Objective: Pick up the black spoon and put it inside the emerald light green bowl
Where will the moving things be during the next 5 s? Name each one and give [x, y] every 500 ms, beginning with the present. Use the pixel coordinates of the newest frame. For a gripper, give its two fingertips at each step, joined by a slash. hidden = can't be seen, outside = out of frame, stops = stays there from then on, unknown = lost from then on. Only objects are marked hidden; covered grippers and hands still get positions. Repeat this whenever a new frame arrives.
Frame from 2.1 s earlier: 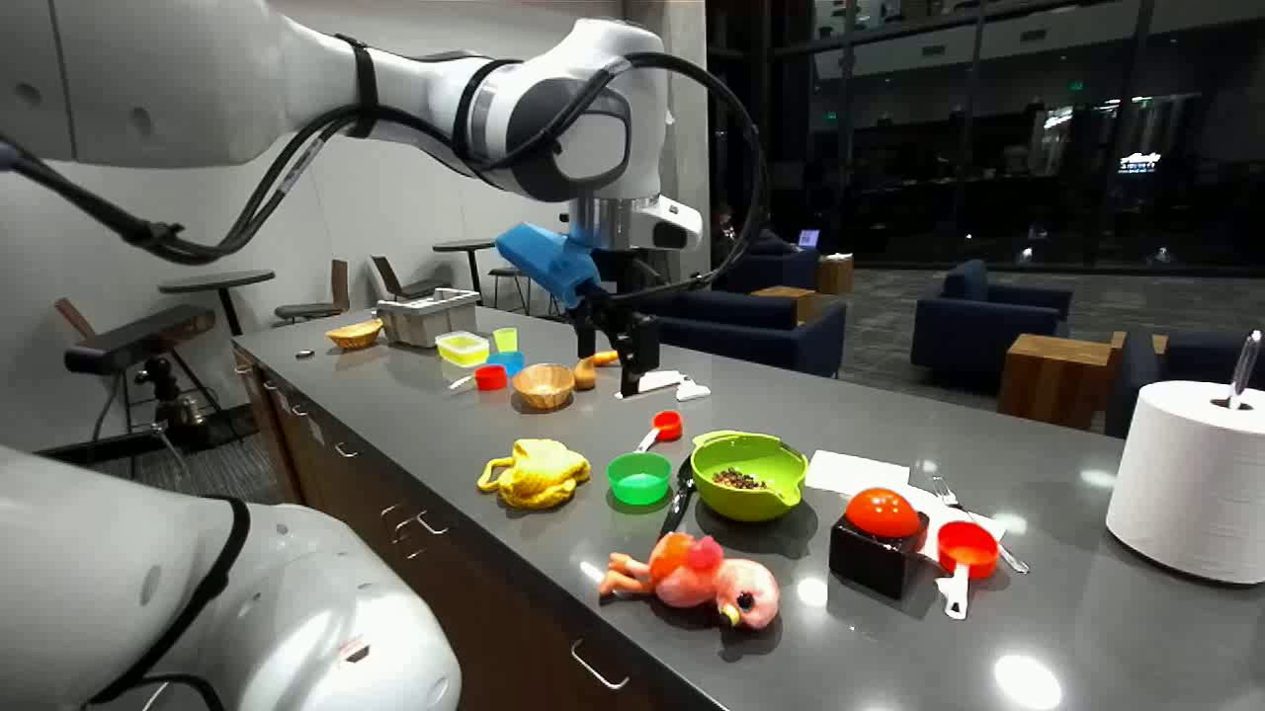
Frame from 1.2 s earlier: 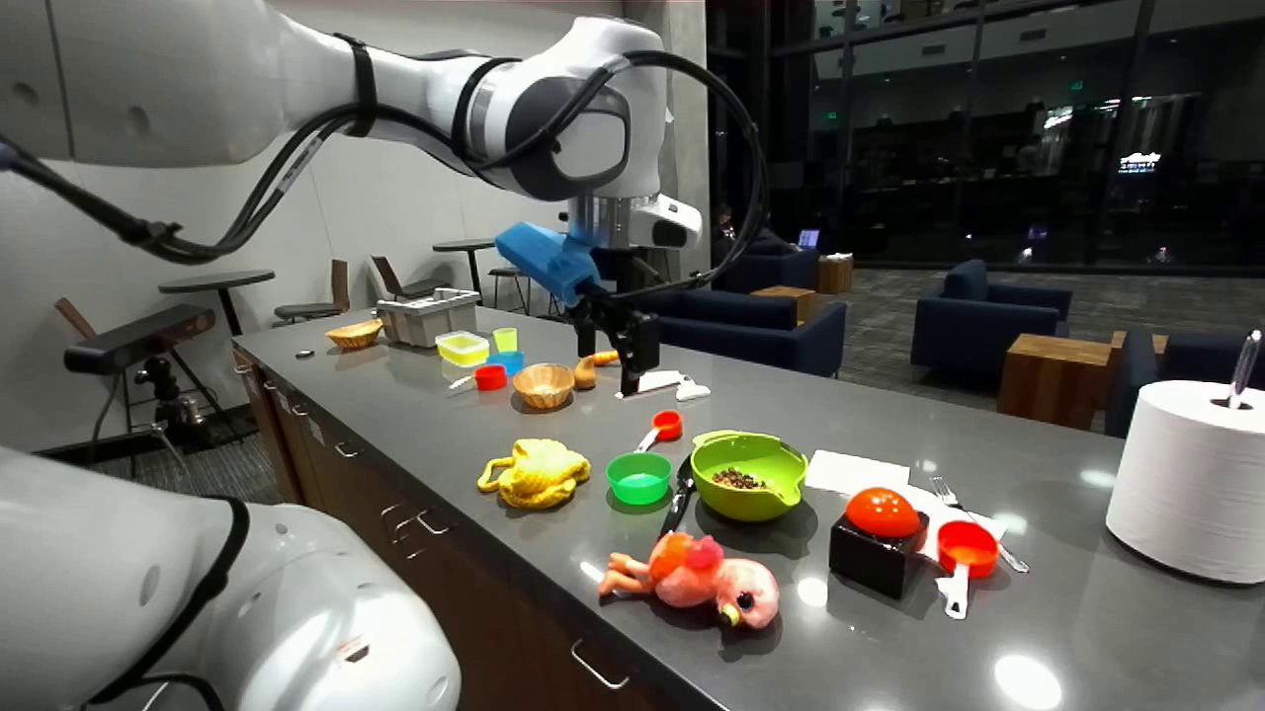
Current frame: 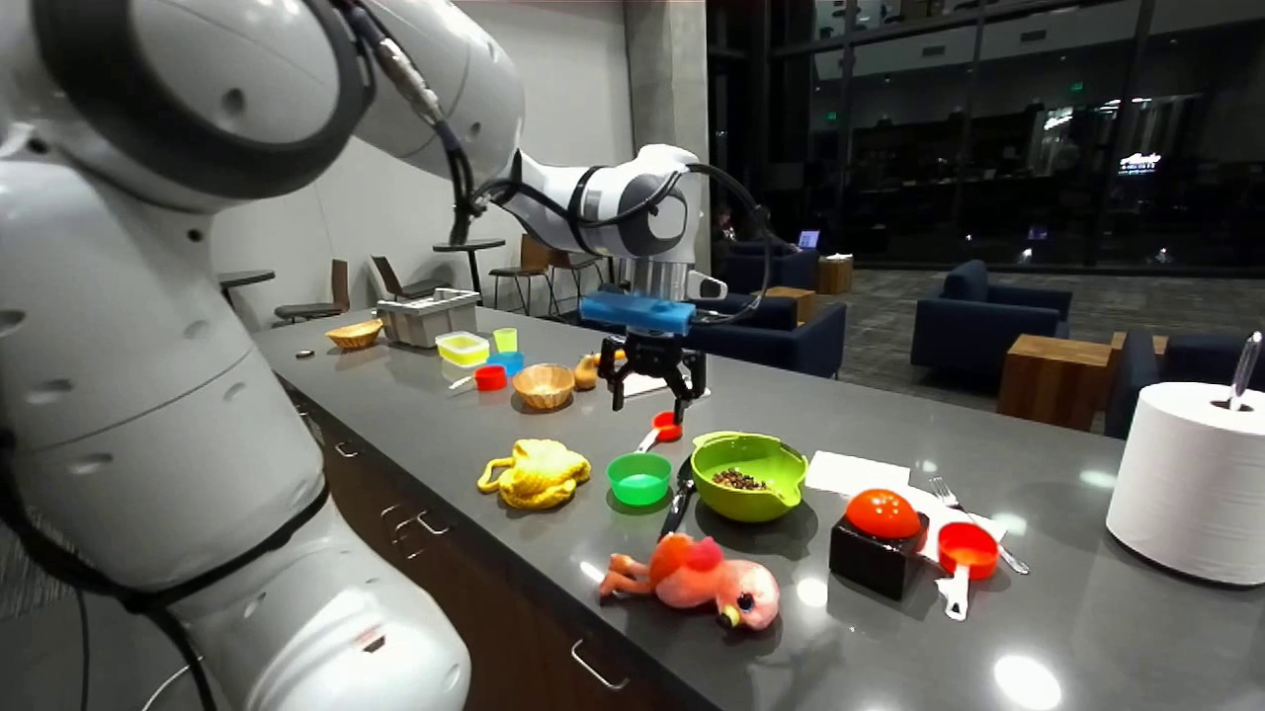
gripper: [676, 424]/[620, 411] [688, 425]/[635, 412] [686, 431]/[634, 418] [673, 473]/[625, 455] [678, 497]/[630, 478] [673, 501]/[626, 483] [674, 495]/[627, 479] [664, 476]/[618, 462] [627, 506]/[586, 488] [637, 536]/[593, 519] [682, 532]/[632, 516]

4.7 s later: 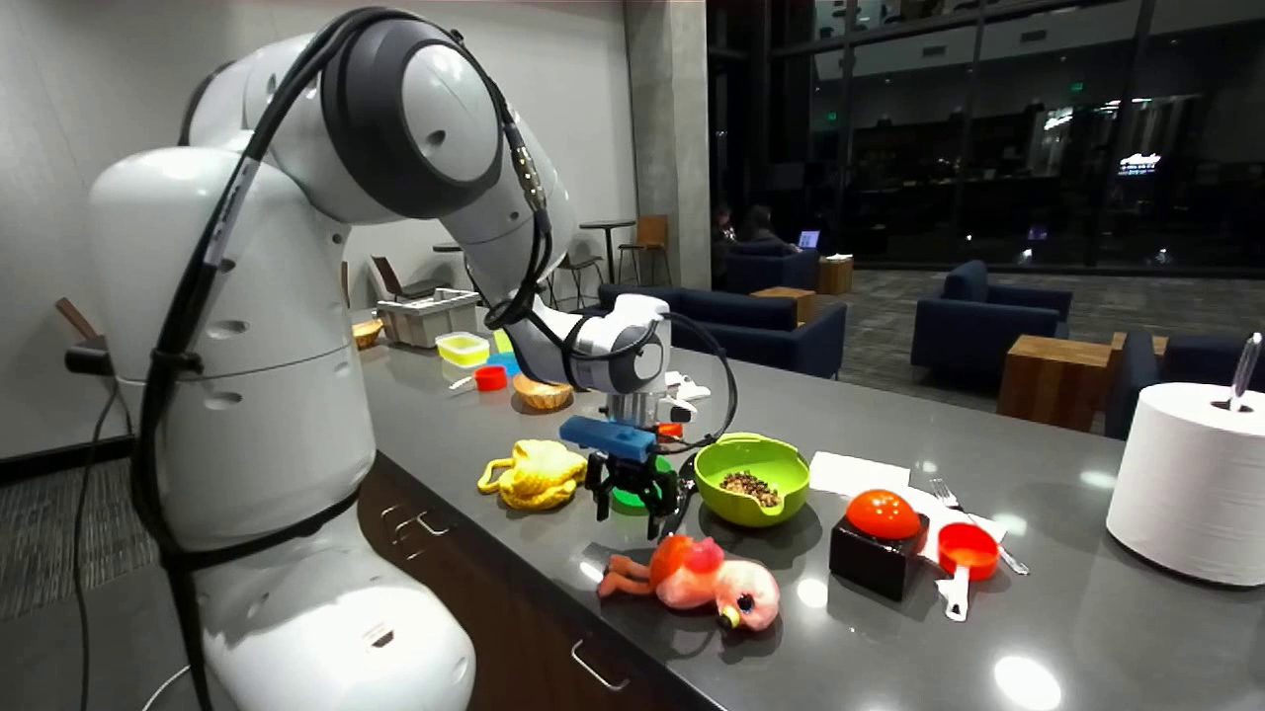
black spoon: [680, 496] [680, 496] [680, 496] [680, 496] [680, 496] [672, 496] [655, 488] [642, 475] [650, 450] [657, 427] [661, 411]
small green bowl: [638, 478] [638, 478] [638, 478] [637, 477] [633, 476] [632, 476] [624, 472] [615, 468] stops
gripper: [651, 536]/[605, 519] [694, 530]/[643, 515] [705, 524]/[656, 507] [698, 517]/[651, 498] [689, 514]/[646, 497] [671, 509]/[655, 503] [648, 500]/[646, 500] [634, 489]/[632, 489] [642, 472]/[640, 472] [658, 441]/[656, 440] [657, 421]/[655, 421]

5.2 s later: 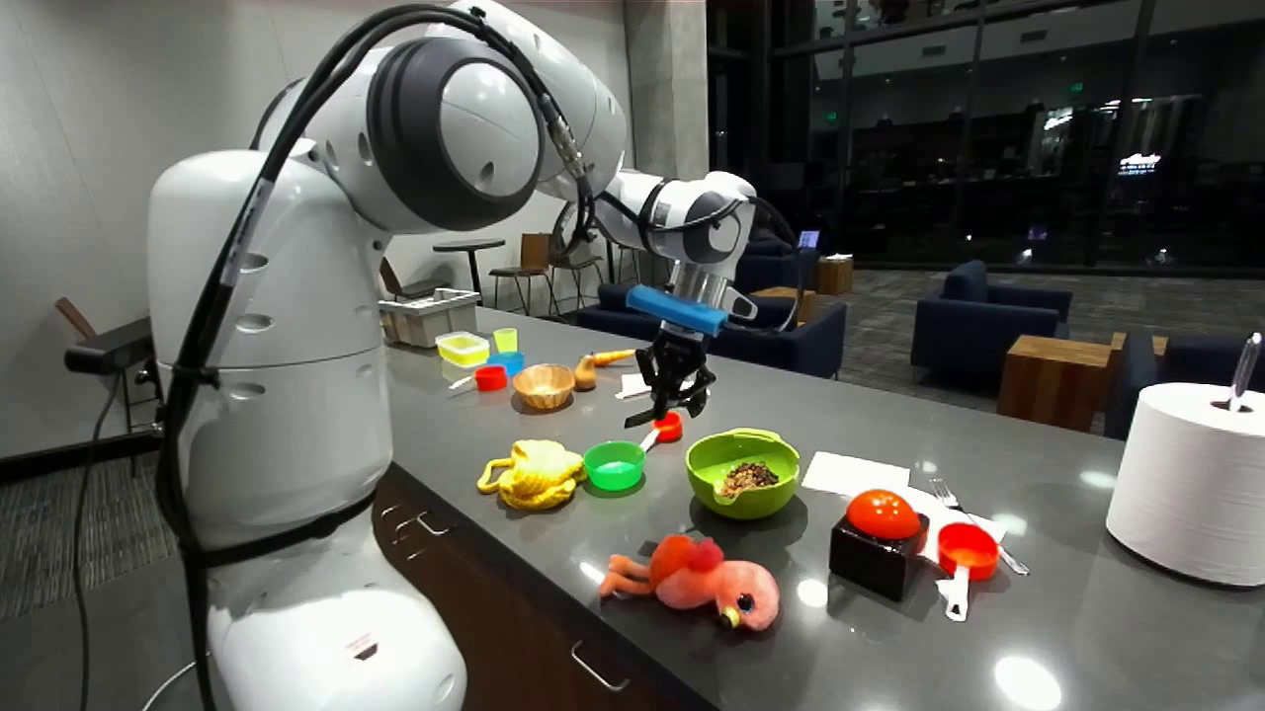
black spoon: [664, 407] [689, 430] [702, 462] [707, 479] [713, 480] stops
gripper: [659, 420]/[657, 419] [677, 437]/[675, 436] [690, 471]/[688, 469] [694, 489]/[692, 486] [696, 494]/[678, 472] [702, 490]/[666, 449] [692, 467]/[652, 430] [690, 452]/[647, 424] [687, 432]/[646, 416] [675, 423]/[638, 412] [657, 413]/[621, 406]

